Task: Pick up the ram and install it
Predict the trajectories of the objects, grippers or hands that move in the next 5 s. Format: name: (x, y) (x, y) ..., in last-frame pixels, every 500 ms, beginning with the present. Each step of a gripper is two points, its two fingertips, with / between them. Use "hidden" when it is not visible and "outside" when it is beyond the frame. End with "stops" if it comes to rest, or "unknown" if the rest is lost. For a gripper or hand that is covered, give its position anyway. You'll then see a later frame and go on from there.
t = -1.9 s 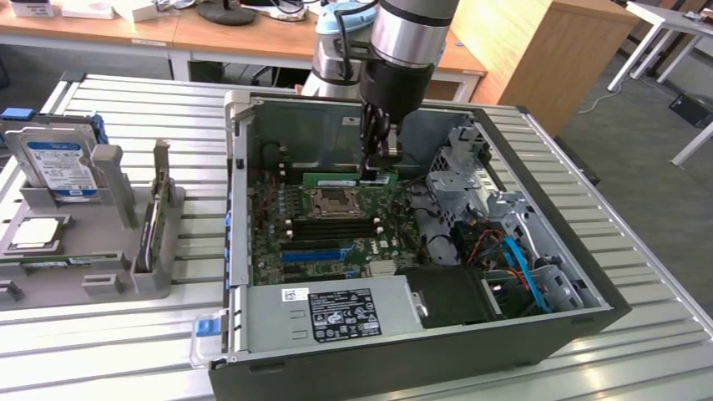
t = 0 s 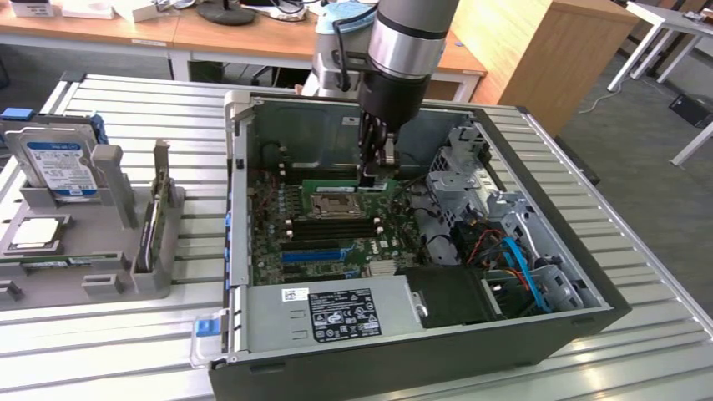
green RAM stick: (349, 186) (348, 188) (348, 191) (347, 193) (347, 196) (346, 199) stops
black robot gripper: (367, 186)/(367, 182) (366, 188)/(366, 184) (365, 191)/(365, 186) (364, 193)/(364, 189) (364, 195)/(364, 191) (363, 198)/(363, 193) stops

